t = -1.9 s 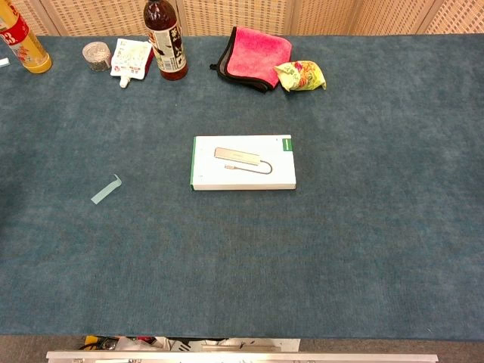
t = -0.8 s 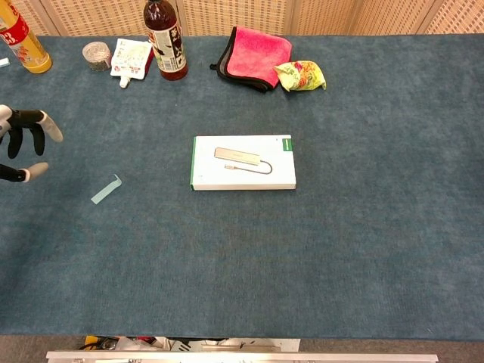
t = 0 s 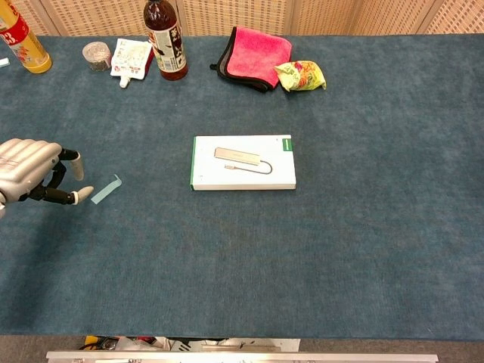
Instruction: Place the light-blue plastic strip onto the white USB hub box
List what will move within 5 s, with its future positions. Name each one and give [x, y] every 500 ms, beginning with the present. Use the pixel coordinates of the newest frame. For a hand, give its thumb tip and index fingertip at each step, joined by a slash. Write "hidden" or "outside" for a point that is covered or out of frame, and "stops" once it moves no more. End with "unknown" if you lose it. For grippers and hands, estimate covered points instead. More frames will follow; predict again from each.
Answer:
light-blue plastic strip: [107, 190] [107, 190] [107, 190] [107, 190] [107, 190] [107, 189] [107, 190] [108, 189] [112, 173] [162, 152] [199, 139]
left robot hand: [92, 189]/[80, 178] [107, 191]/[93, 183] [104, 195]/[96, 182] [106, 198]/[100, 185] [104, 198]/[99, 188] [111, 197]/[100, 190] [105, 196]/[101, 190] [105, 195]/[101, 190] [107, 176]/[106, 171] [155, 152]/[156, 148] [192, 137]/[193, 134]

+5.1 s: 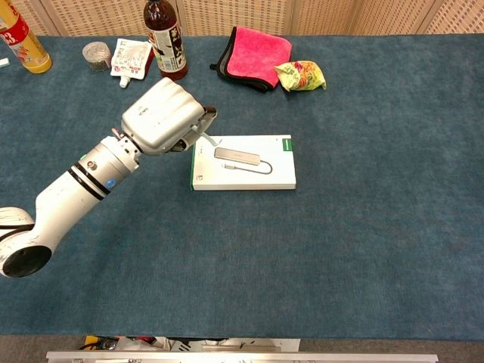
light-blue plastic strip: [206, 137] [218, 151] [220, 152] [218, 152] [217, 155] [211, 157] [207, 158] stops
left robot hand: [198, 135]/[200, 132] [213, 146]/[215, 144] [215, 146]/[218, 144] [212, 149]/[216, 148] [211, 154]/[215, 152] [207, 156]/[214, 152] [206, 154]/[223, 145] [208, 153]/[235, 132] [206, 157]/[238, 131] [205, 160]/[242, 135] [208, 160]/[250, 135]

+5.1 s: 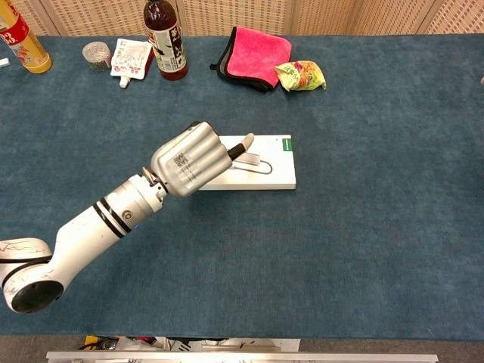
left robot hand: [209, 160]/[252, 135] [203, 154]/[251, 126] [185, 141]/[231, 112] [141, 117]/[175, 66] [90, 107]/[102, 30] [38, 113]/[41, 42] [22, 120]/[24, 47] [20, 120]/[21, 47] [18, 119]/[19, 45] stops
right robot hand: [482, 108]/[482, 82] [482, 109]/[468, 84] [481, 108]/[467, 82] [446, 107]/[428, 88] [394, 107]/[369, 97] [325, 119]/[292, 123] [269, 141]/[242, 149] [238, 153]/[222, 160] [227, 154]/[219, 161] stops

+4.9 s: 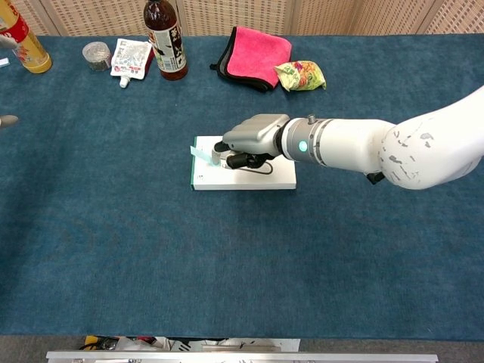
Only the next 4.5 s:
light-blue plastic strip: [206, 157] [210, 157] [213, 156] [215, 156] [216, 156] [210, 158] [206, 162] stops
right robot hand: [223, 156]/[216, 163] [227, 156]/[221, 164] [229, 155]/[223, 163] [230, 155]/[224, 162] [232, 157]/[226, 164] [224, 156]/[218, 164] [221, 156]/[216, 164] [222, 155]/[217, 163] [227, 153]/[221, 161] [261, 116]/[242, 121]

